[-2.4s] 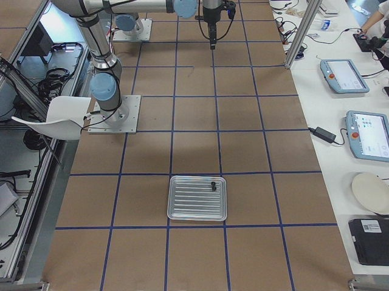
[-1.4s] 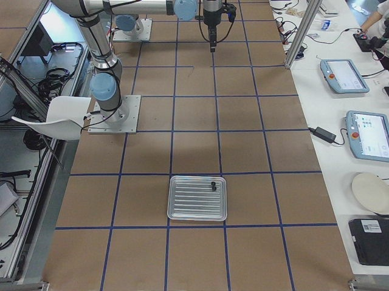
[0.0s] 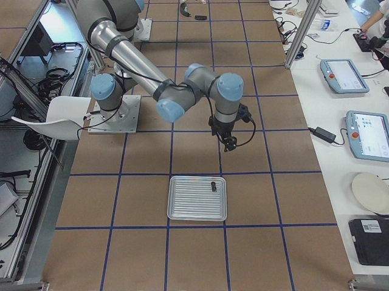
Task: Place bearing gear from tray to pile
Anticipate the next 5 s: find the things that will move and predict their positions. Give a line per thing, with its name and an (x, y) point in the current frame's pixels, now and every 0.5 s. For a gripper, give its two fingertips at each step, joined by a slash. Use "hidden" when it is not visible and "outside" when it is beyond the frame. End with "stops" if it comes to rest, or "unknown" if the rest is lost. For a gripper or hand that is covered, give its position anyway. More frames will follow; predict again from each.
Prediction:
small black bearing gear: (214, 189) (214, 189) (214, 189) (214, 189) (214, 189) (214, 189) (214, 189) (214, 189) (215, 168) (216, 128) (217, 89)
robot's right gripper: (215, 137)/(227, 152) (211, 170)/(226, 184) (211, 180)/(227, 192) (208, 183)/(220, 191) (208, 184)/(217, 191) (208, 185)/(216, 191) (208, 186)/(215, 191) (209, 187)/(214, 190) (208, 186)/(213, 189) (219, 146)/(222, 149) (218, 87)/(220, 91)

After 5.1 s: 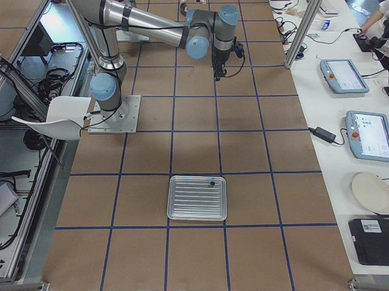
small black bearing gear: (217, 79) (211, 73) (204, 67) (198, 60) (198, 60) (198, 60) (198, 60) (198, 60) (198, 59) (201, 55) (204, 51)
robot's left gripper: outside outside outside outside/(198, 3) (200, 12)/(199, 20) (201, 31)/(200, 40) (201, 46)/(200, 55) (199, 51)/(197, 59) (198, 53)/(197, 58) (198, 55)/(197, 58) (201, 50)/(201, 53)
robot's right gripper: (216, 78)/(217, 81) (204, 54)/(205, 57) (197, 51)/(197, 54) (204, 50)/(206, 60) (213, 78)/(216, 91) (209, 127)/(217, 142) (208, 166)/(218, 181) (207, 173)/(215, 187) (209, 178)/(216, 190) stops

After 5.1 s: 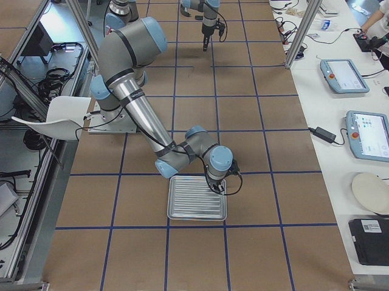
small black bearing gear: (205, 50) (211, 25) (208, 10) hidden hidden hidden hidden hidden hidden hidden hidden
small black bearing gear: hidden hidden (228, 147) (220, 118) (209, 82) (201, 57) (199, 57) stops
robot's left gripper: (204, 46)/(204, 48) (212, 21)/(212, 23) (208, 2)/(207, 4) outside/(202, 0) (201, 3)/(201, 5) (200, 5)/(200, 7) outside/(201, 6) outside/(209, 6) (213, 12)/(214, 20) (207, 32)/(207, 40) (201, 42)/(201, 51)
robot's right gripper: (210, 182)/(213, 187) (212, 181)/(214, 186) (224, 148)/(227, 152) (225, 91)/(226, 94) (211, 59)/(212, 62) (199, 54)/(200, 56) (196, 55)/(197, 57) (203, 49)/(205, 58) (213, 47)/(215, 58) (217, 30)/(220, 41) (215, 31)/(217, 42)

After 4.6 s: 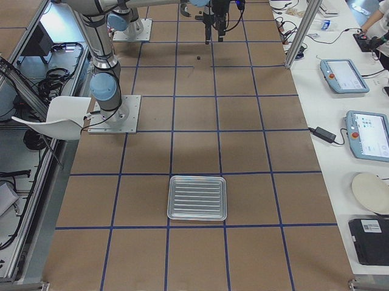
robot's left gripper: (206, 33)/(206, 42) (201, 43)/(201, 52) (199, 48)/(199, 55) (199, 51)/(198, 56) (198, 52)/(198, 56) (201, 49)/(201, 52) (212, 26)/(212, 28) (211, 5)/(211, 7) outside outside/(202, 0) (202, 1)/(201, 2)

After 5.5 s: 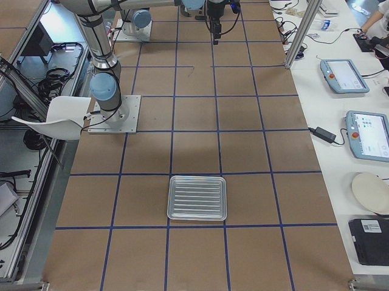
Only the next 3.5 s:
robot's left gripper: (201, 2)/(200, 4) (200, 2)/(200, 4) (201, 0)/(199, 3) outside outside outside outside outside

